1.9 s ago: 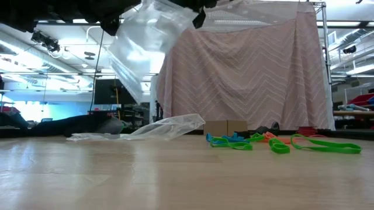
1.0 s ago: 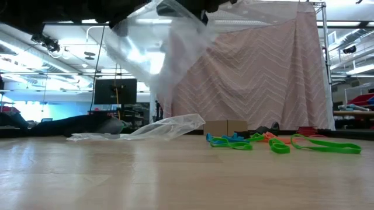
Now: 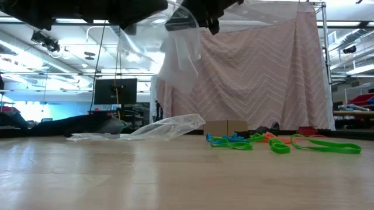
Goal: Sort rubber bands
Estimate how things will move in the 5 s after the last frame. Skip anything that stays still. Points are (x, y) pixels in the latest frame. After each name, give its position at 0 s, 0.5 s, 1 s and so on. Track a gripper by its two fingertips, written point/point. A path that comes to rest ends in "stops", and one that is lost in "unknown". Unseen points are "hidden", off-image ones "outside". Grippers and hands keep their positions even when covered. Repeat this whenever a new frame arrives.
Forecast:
clear zip bag with white label: (166, 44) (175, 54) (184, 64) (190, 71) (189, 72) (188, 73) (190, 73) (201, 75) (201, 74) (201, 73) (202, 70)
robot's left gripper: (167, 5)/(167, 5) (167, 21)/(166, 17) (163, 31)/(164, 32) (157, 18)/(157, 26) (176, 27)/(172, 39) (181, 26)/(177, 38) (182, 32)/(178, 43) (182, 45)/(178, 57) (182, 35)/(178, 47) (179, 45)/(177, 51) (177, 48)/(177, 48)
robot's right gripper: (167, 27)/(167, 27) (175, 36)/(175, 36) (185, 47)/(185, 47) (186, 51)/(186, 51) (184, 51)/(184, 51) (184, 51)/(184, 51) (182, 50)/(182, 50) (182, 50)/(182, 50) (179, 46)/(179, 46) (179, 45)/(179, 45) (178, 41)/(178, 41)

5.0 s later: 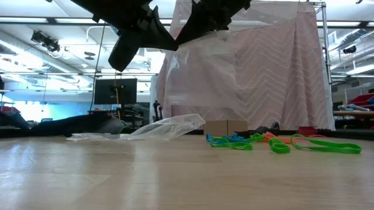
clear zip bag with white label: (202, 70) (196, 75) (193, 78) (195, 77) (196, 76) (197, 74) (197, 73) (194, 63) (190, 50) (187, 44) (186, 50)
robot's left gripper: (177, 48)/(177, 48) (163, 56)/(163, 56) (170, 9)/(170, 9) (174, 25)/(172, 30) (178, 33)/(174, 44) (180, 43)/(175, 54) (179, 49)/(177, 54) (176, 46)/(176, 46) (170, 30)/(170, 30) (174, 9)/(174, 9) (168, 28)/(168, 28)
robot's right gripper: (178, 41)/(178, 41) (181, 45)/(181, 45) (185, 50)/(185, 50) (184, 46)/(184, 46) (183, 45)/(183, 45) (181, 41)/(181, 41) (181, 39)/(181, 39) (183, 41)/(183, 41) (188, 50)/(188, 50) (194, 56)/(194, 56) (190, 51)/(190, 51)

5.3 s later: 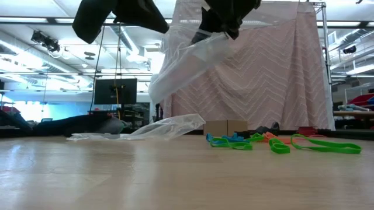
clear zip bag with white label: (185, 59) (189, 59) (188, 62) (190, 64) (198, 67) (204, 69) (204, 68) (185, 50) (178, 50) (179, 59) (181, 87)
robot's left gripper: (166, 30)/(166, 30) (165, 26)/(165, 26) (165, 25)/(165, 25) (166, 36)/(166, 36) (166, 42)/(166, 42) (180, 41)/(180, 42) (183, 40)/(183, 40) (200, 21)/(200, 21) (203, 13)/(203, 13) (188, 5)/(188, 5) outside
robot's right gripper: (190, 51)/(190, 51) (201, 62)/(201, 62) (203, 65)/(203, 65) (193, 47)/(194, 48) (194, 25)/(195, 26) (187, 15)/(187, 15) (195, 45)/(195, 45) (193, 30)/(193, 30) (182, 52)/(182, 52) (186, 76)/(186, 76) (198, 86)/(198, 86)

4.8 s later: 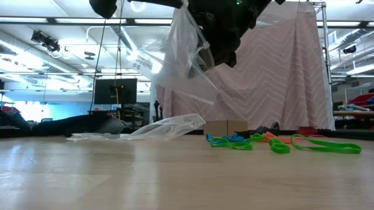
clear zip bag with white label: (177, 59) (187, 129) (187, 132) (187, 133) (187, 134) (187, 134) (187, 134) (188, 136) (185, 121) (197, 97) (196, 81)
robot's left gripper: (181, 1)/(181, 1) (179, 0)/(179, 0) (158, 56)/(158, 56) (155, 93)/(155, 93) (154, 94)/(154, 94) (154, 94)/(154, 94) (154, 94)/(154, 94) (154, 93)/(154, 93) (166, 88)/(166, 88) (169, 22)/(169, 21) (174, 21)/(172, 17)
robot's right gripper: (189, 78)/(189, 78) (196, 84)/(196, 84) (221, 89)/(221, 89) (221, 104)/(224, 107) (215, 116)/(220, 120) (212, 117)/(217, 122) (209, 117)/(213, 121) (208, 129)/(209, 130) (201, 98)/(201, 98) (215, 60)/(215, 60) (211, 46)/(211, 46)

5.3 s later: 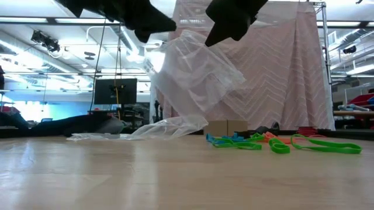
clear zip bag with white label: (193, 73) (193, 73) (192, 73) (192, 73) (191, 72) (190, 73) (195, 61) (205, 40) (197, 53) (195, 58) (194, 57)
robot's left gripper: (176, 28)/(175, 25) (177, 30)/(176, 27) (175, 39)/(174, 37) (176, 35)/(175, 32) (175, 33)/(175, 32) (175, 35)/(175, 35) (176, 31)/(176, 31) (178, 2)/(178, 2) (164, 23)/(164, 23) stops
robot's right gripper: (208, 44)/(208, 44) (199, 40)/(199, 40) (199, 39)/(199, 39) (199, 39)/(199, 39) (197, 36)/(197, 36) (192, 29)/(193, 28) (213, 5)/outside (235, 22)/(235, 22) (224, 9)/(224, 9) (198, 18)/(198, 18) (197, 21)/(197, 21)

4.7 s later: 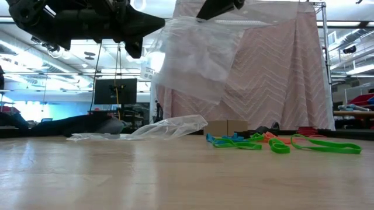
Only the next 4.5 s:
clear zip bag with white label: (195, 57) (193, 57) (190, 58) (187, 58) (190, 66) (188, 68) (186, 67) (184, 66) stops
robot's left gripper: (164, 22)/(164, 22) (164, 21)/(164, 21) (165, 19)/(165, 19) (165, 26)/(165, 26) stops
robot's right gripper: (198, 20)/(198, 20) (196, 20)/(196, 20) (194, 18)/(194, 18) (188, 10)/(188, 10) (200, 29)/(200, 29) (200, 26)/(200, 26) (193, 31)/(193, 31) (194, 32)/(194, 32) (202, 37)/(202, 37) (194, 32)/(194, 32)

